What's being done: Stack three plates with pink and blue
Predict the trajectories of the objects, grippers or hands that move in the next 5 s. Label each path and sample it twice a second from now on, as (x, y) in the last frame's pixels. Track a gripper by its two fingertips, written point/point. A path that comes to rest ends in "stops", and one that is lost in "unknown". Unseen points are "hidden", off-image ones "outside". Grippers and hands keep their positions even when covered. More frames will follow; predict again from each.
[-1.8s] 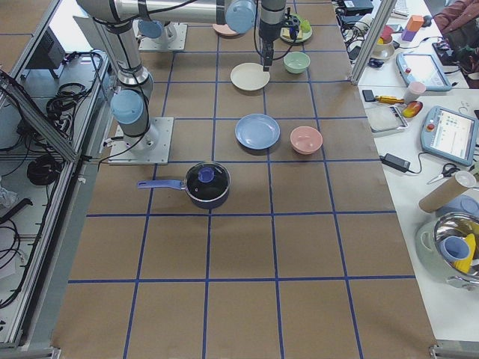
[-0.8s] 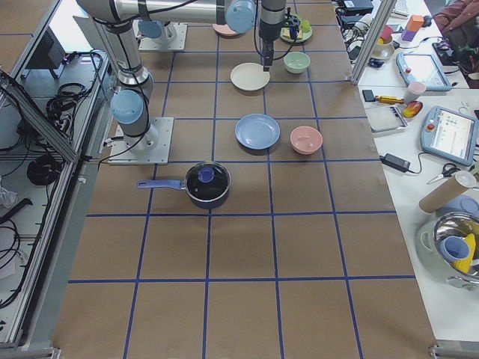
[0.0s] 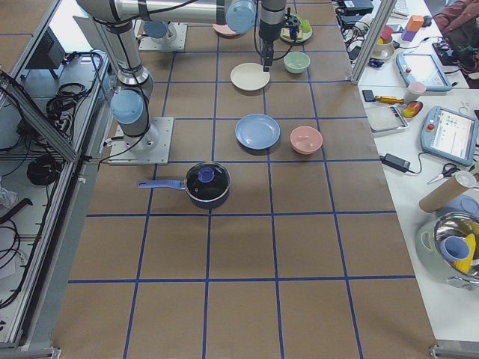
pink plate: (231, 26) (230, 25) (230, 25) (232, 25) (243, 29) (253, 32) (261, 44) (255, 55) (249, 67) (249, 73) (250, 74)
robot's left gripper: (240, 0)/(240, 11) (231, 24)/(231, 34) (228, 30)/(227, 39) (228, 35)/(228, 36) (236, 33)/(236, 33) (251, 33)/(251, 34) (261, 49)/(261, 50) (254, 67)/(254, 67) (248, 74)/(247, 74) (248, 76)/(247, 80) (256, 61)/(254, 73)
robot's right gripper: (265, 55)/(266, 71) (265, 55)/(266, 71) (266, 67)/(267, 82) (265, 101)/(264, 117) (263, 118)/(264, 135) (262, 125)/(263, 142) (261, 130)/(262, 147) (259, 138)/(259, 155) (258, 140)/(258, 157) (256, 143)/(256, 156) (257, 146)/(257, 149)

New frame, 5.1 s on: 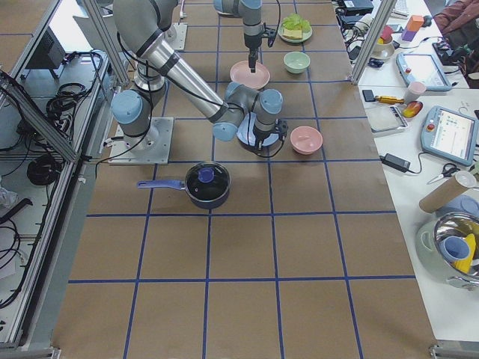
blue plate: (258, 130) (258, 124) (257, 117) (255, 108) (253, 95) (254, 86) (254, 76) stops
robot's left gripper: (258, 56)/(256, 68) (258, 27)/(258, 38) (248, 0)/(248, 11) outside/(243, 2) outside outside stops
robot's right gripper: (257, 146)/(256, 149) (255, 140)/(255, 142) (254, 134)/(254, 135) (253, 120)/(253, 121) (251, 102)/(251, 103) (251, 83)/(251, 84) (249, 80)/(249, 81) (249, 81)/(249, 82) (255, 77)/(252, 86) (264, 78)/(262, 93) (269, 82)/(270, 97)

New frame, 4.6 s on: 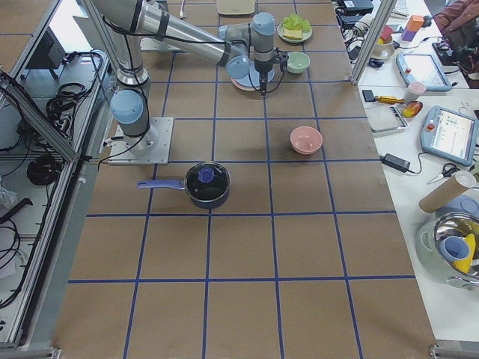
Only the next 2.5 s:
robot's right gripper: (264, 78)/(263, 94) (269, 81)/(271, 96) (260, 67)/(263, 82) (267, 49)/(267, 65) stops

